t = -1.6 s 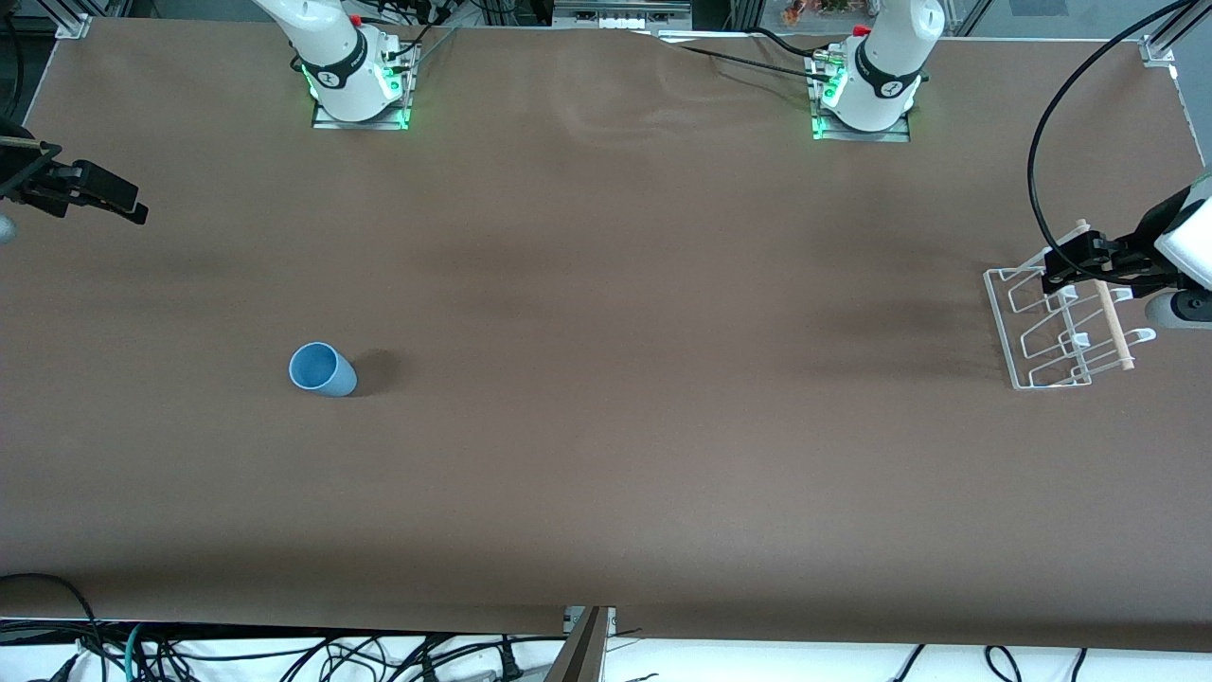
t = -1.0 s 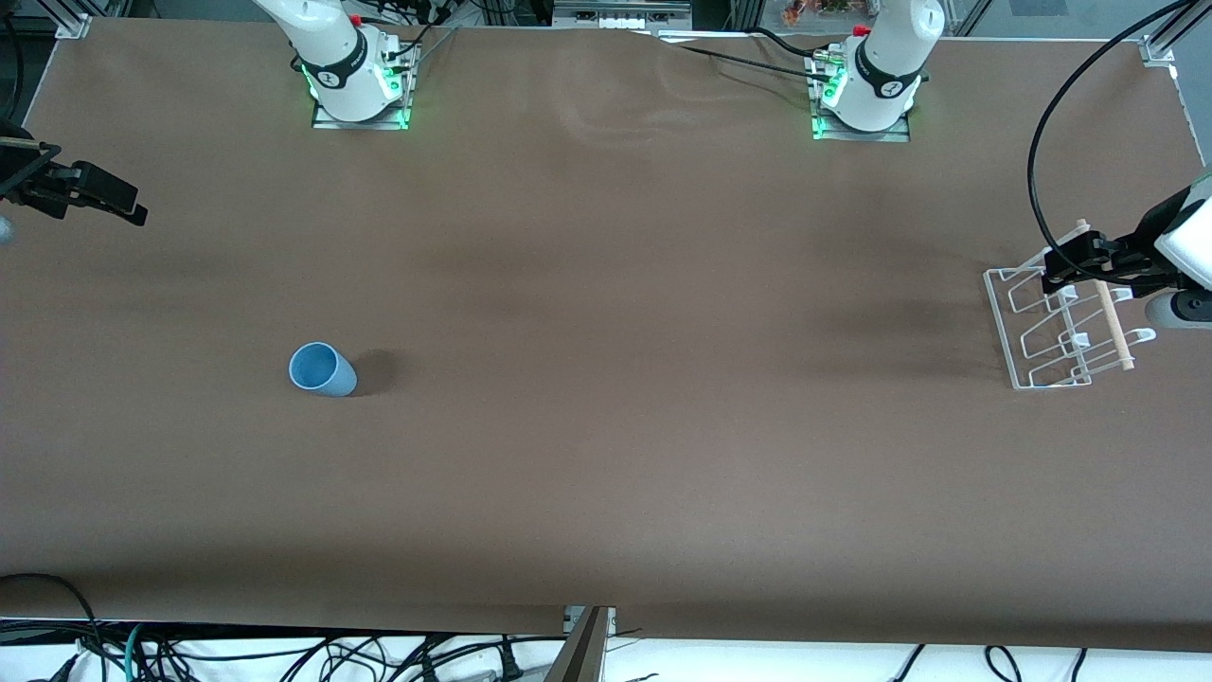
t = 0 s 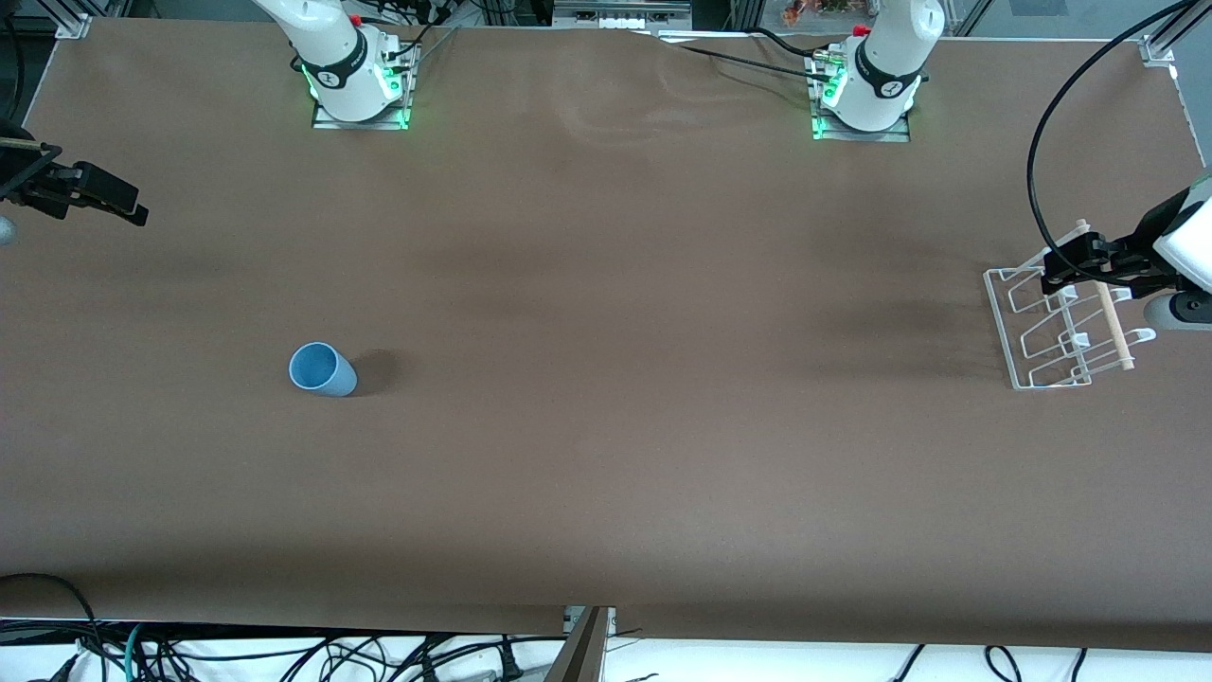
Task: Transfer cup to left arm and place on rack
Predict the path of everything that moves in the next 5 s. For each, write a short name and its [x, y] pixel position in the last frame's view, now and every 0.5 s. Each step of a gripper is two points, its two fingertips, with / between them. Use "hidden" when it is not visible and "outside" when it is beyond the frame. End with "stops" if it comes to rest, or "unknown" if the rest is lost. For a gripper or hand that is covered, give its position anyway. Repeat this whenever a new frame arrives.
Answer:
blue plastic cup: [322, 369] [322, 369] [322, 369] [322, 369] [322, 369] [322, 369] [333, 370] [349, 371] [365, 371] [485, 355] [612, 334]
robot's left gripper: [1046, 286]/[1128, 289] [1046, 286]/[1128, 289] [1044, 286]/[1125, 289] [1042, 286]/[1122, 290] [1041, 287]/[1121, 290] [1040, 288]/[1120, 291] [1040, 288]/[1120, 291] [1019, 286]/[1096, 297] [968, 266]/[1032, 305] [911, 239]/[949, 307] [864, 261]/[875, 334]
robot's right gripper: [68, 212]/[141, 219] [68, 212]/[141, 219] [96, 229]/[167, 235] [192, 343]/[257, 342] [239, 376]/[297, 375] [267, 380]/[319, 378] [291, 372]/[314, 371] [294, 377]/[297, 376] [330, 373]/[333, 373] [470, 360]/[473, 360] [593, 337]/[595, 337]

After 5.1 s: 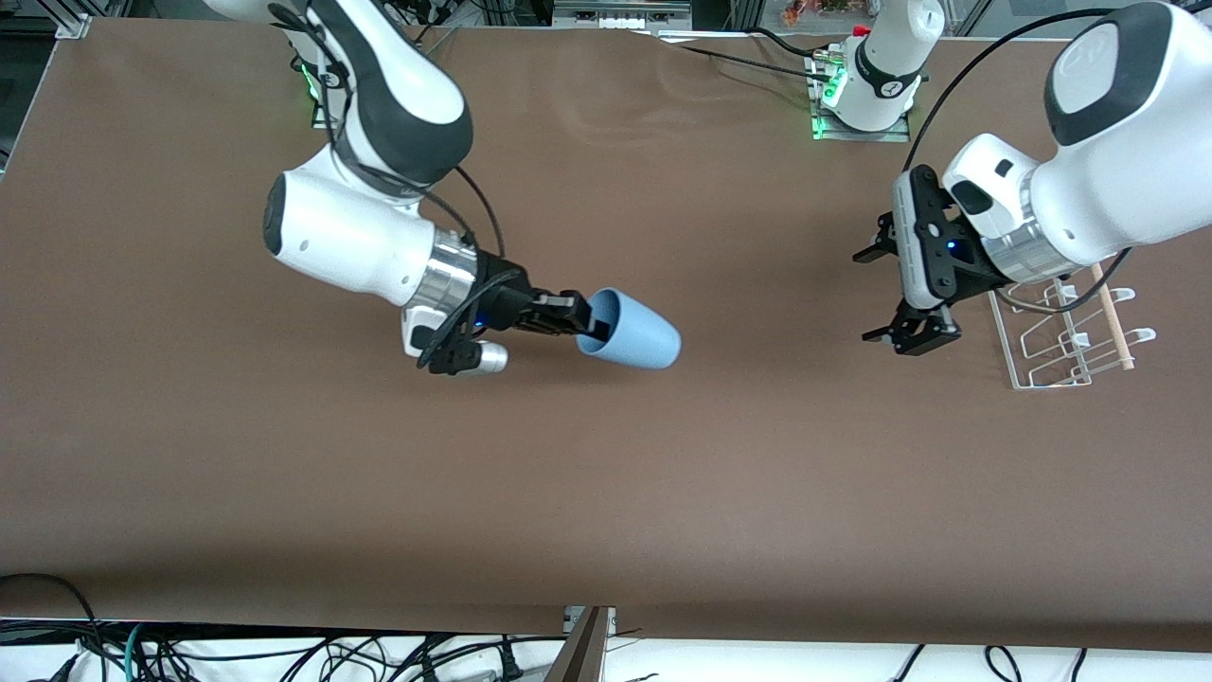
blue plastic cup: [631, 332] [684, 324] [737, 316] [760, 310] [761, 308] [761, 307] [818, 317] [919, 335] hidden hidden [1176, 299]
robot's left gripper: [857, 264]/[866, 336] [822, 275]/[827, 345] [801, 300]/[805, 368] [782, 305]/[786, 373] [761, 295]/[767, 363] [760, 303]/[764, 358] [770, 303]/[777, 357] [899, 319]/[914, 372] [1058, 314]/[1078, 366] [1181, 283]/[1200, 332] [1202, 269]/outside
robot's right gripper: [606, 335]/[608, 335] [691, 339]/[694, 339] [725, 326]/[727, 325] [737, 317]/[740, 316] [737, 318]/[740, 317] [737, 318]/[740, 317] [727, 316]/[758, 302] [692, 316]/[743, 290] [560, 329]/[614, 311] [357, 358]/[420, 351] [187, 342]/[259, 333]

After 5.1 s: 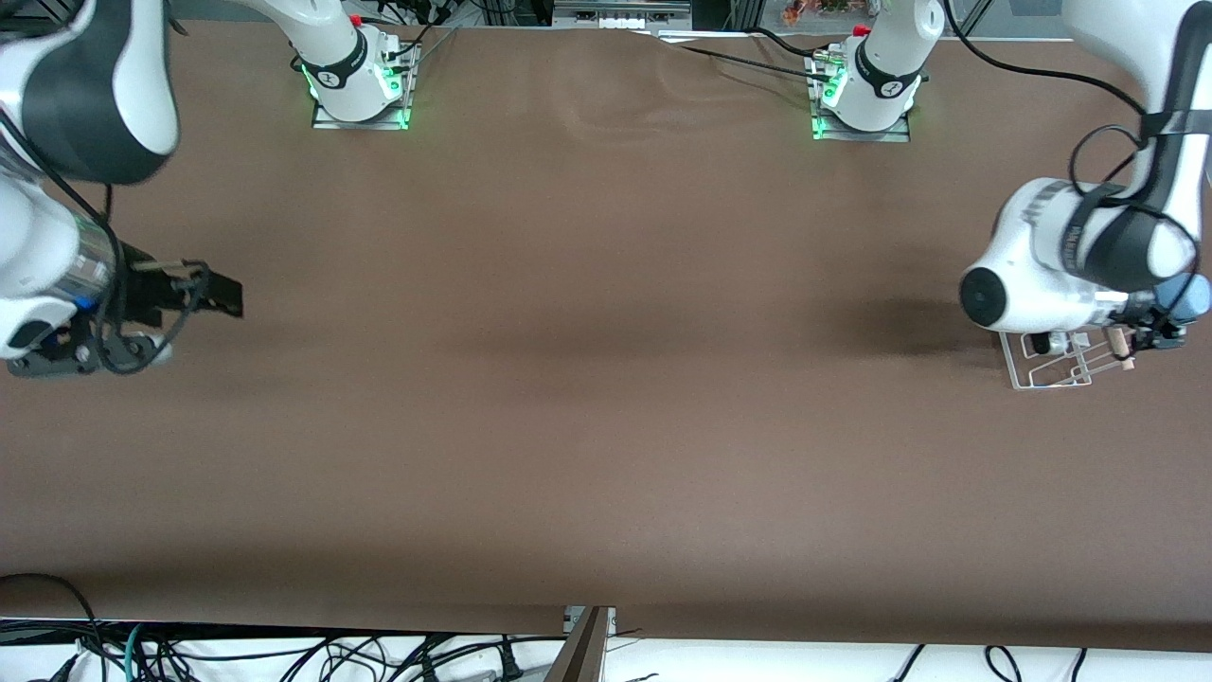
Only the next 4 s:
blue plastic cup: [1176, 299] [1121, 277] [1121, 277] [1109, 283] [1094, 288] hidden hidden [1043, 309] [1043, 309]
robot's left gripper: [1180, 273]/[1193, 320] [1139, 260]/[1151, 302] [1144, 261]/[1155, 302] [1127, 268]/[1139, 307] [1112, 273]/[1123, 311] [1108, 280]/[1118, 317] [1122, 281]/[1150, 327] [1079, 282]/[1146, 310] [1074, 301]/[1159, 319]
robot's right gripper: [159, 316]/[233, 307] [110, 242]/[185, 241] [72, 207]/[147, 212] [67, 209]/[141, 216] [80, 210]/[152, 216] [86, 207]/[157, 212] stops

